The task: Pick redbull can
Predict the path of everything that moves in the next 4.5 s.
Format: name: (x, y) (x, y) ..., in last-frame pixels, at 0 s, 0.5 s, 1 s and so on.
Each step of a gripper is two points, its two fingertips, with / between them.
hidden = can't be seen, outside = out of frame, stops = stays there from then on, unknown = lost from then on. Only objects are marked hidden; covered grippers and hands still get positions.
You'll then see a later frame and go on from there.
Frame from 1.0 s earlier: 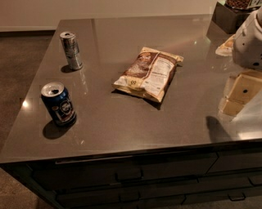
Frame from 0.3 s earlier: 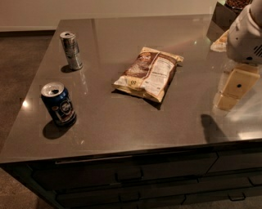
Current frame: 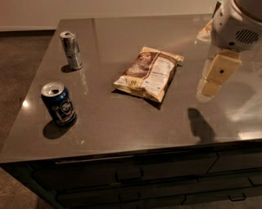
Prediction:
robot gripper: (203, 99)/(198, 38) (168, 77)/(168, 21) (128, 59)/(133, 11) (99, 56)/(109, 14) (82, 53)/(94, 16) (70, 51)/(85, 18) (63, 51)/(79, 20) (58, 51)/(75, 23) (54, 51)/(72, 27) (60, 47)/(70, 36)

